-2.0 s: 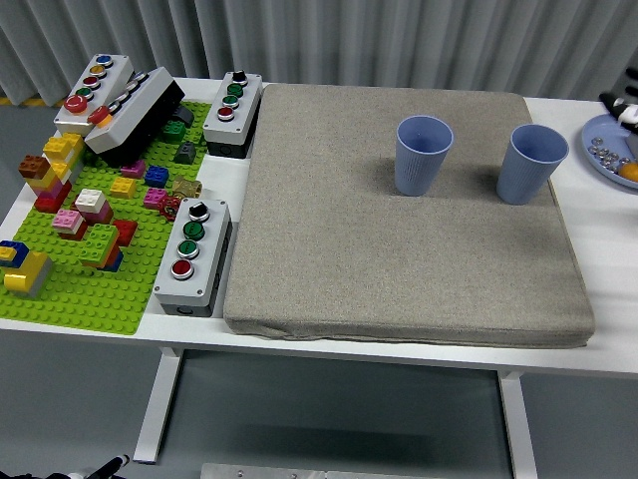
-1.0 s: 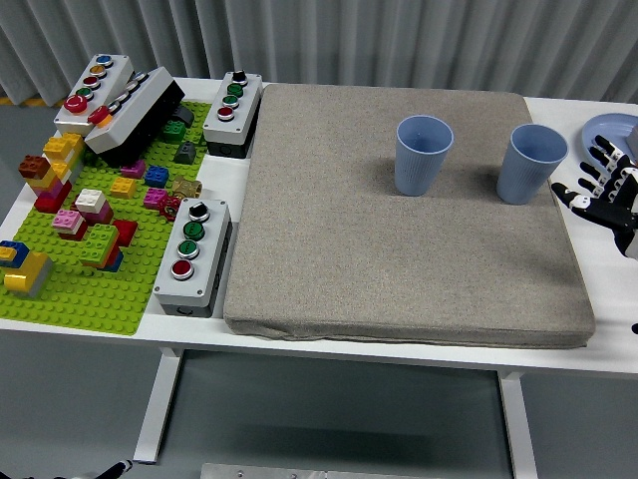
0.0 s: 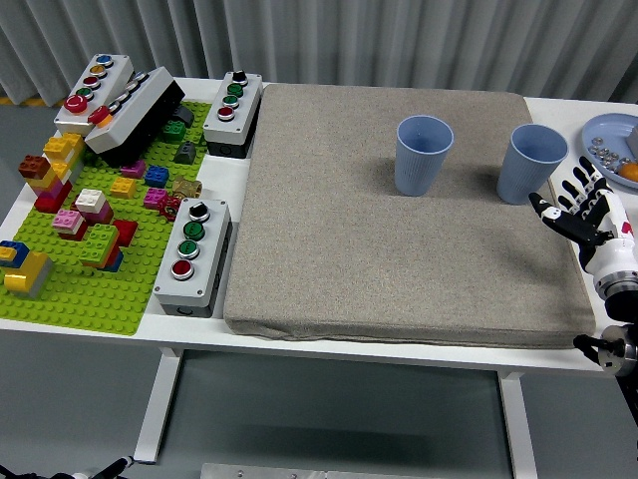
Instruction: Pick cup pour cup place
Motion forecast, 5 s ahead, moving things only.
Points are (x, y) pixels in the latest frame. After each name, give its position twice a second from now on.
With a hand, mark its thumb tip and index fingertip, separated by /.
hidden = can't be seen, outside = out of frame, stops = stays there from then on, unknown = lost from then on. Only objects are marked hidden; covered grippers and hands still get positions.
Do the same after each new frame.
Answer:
right robot hand: (531, 196)/(581, 158) (527, 197)/(576, 162) (521, 193)/(569, 158) (515, 190)/(563, 155) (517, 186)/(566, 151) (521, 181)/(569, 146) (525, 176)/(573, 142) (523, 174)/(571, 142) (522, 167)/(569, 138) (520, 167)/(565, 139) (517, 167)/(561, 140)
left robot hand: (132, 459)/(131, 477) (132, 456)/(133, 477) (132, 456)/(133, 477) (132, 456)/(133, 477) (132, 453)/(133, 476) (133, 451)/(134, 474) (133, 448)/(134, 471) (134, 448)/(135, 471) (136, 445)/(136, 468) stops

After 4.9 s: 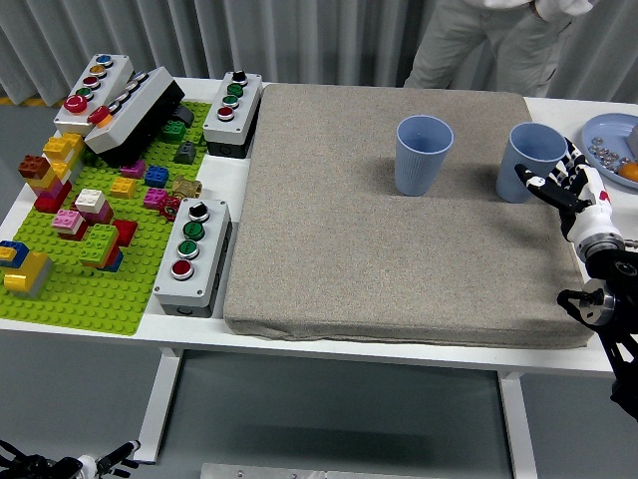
blue plastic cup: (529, 161) (529, 161) (529, 161) (529, 161) (529, 161) (530, 162) (529, 156) (524, 115) (503, 104) (489, 99) (480, 94)
right robot hand: (517, 167)/(562, 139) (513, 167)/(557, 147) (509, 168)/(551, 153) (510, 164)/(550, 151) (508, 162)/(548, 150) (508, 164)/(548, 150) (506, 159)/(548, 144) (498, 129)/(548, 94) (479, 128)/(521, 76) (468, 127)/(501, 68) (462, 126)/(485, 62)

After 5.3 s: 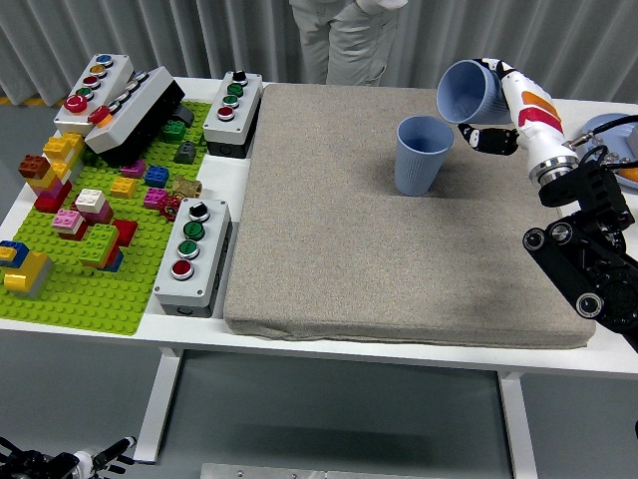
blue plastic cup: (476, 93) (470, 93) (466, 95) (465, 97) (464, 96) (464, 93) (466, 91) (471, 91) (479, 87) (504, 78) (540, 83)
right robot hand: (460, 126)/(477, 61) (457, 126)/(466, 61) (456, 128)/(460, 63) (456, 130)/(457, 65) (458, 127)/(455, 63) (460, 123)/(453, 59) (464, 121)/(455, 57) (469, 121)/(460, 57) (474, 118)/(471, 53) (487, 106)/(513, 48) (517, 95)/(567, 65)

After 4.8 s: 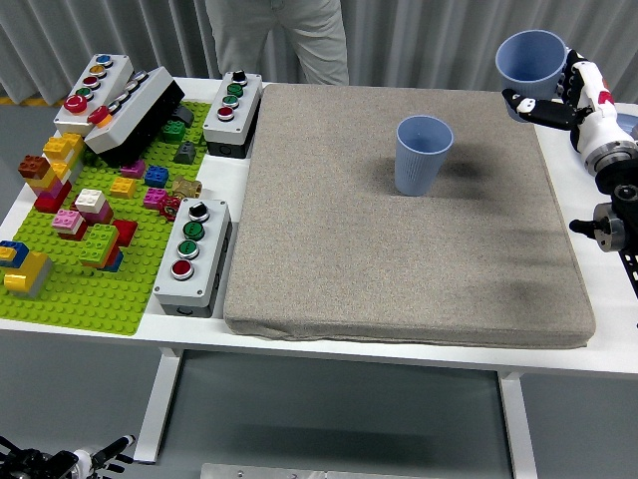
blue plastic cup: (530, 74) (554, 98) (543, 126) (521, 154) (513, 164) (508, 166) stops
right robot hand: (504, 93)/(558, 49) (536, 98)/(580, 89) (523, 127)/(566, 117) (499, 157)/(541, 142) (492, 168)/(533, 151) (487, 172)/(528, 153) (483, 178)/(524, 156) (484, 178)/(524, 156) (488, 179)/(527, 154) (493, 182)/(531, 152) (496, 182)/(532, 147)
left robot hand: (133, 438)/(133, 460) (133, 442)/(133, 465) (134, 443)/(134, 466) (135, 443)/(134, 466) (135, 446)/(134, 469) stops

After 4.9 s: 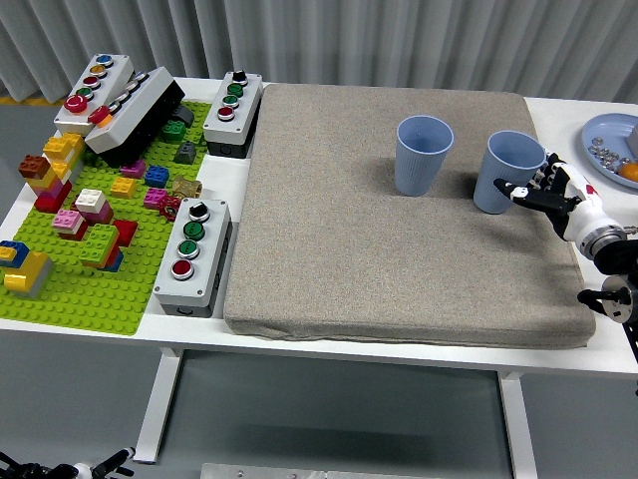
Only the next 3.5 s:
right robot hand: (495, 182)/(531, 149) (500, 183)/(534, 141) (514, 185)/(548, 139) (531, 178)/(566, 129) (562, 109)/(610, 57) (588, 70)/(620, 30) (597, 65)/(619, 33) (590, 73)/(615, 41)

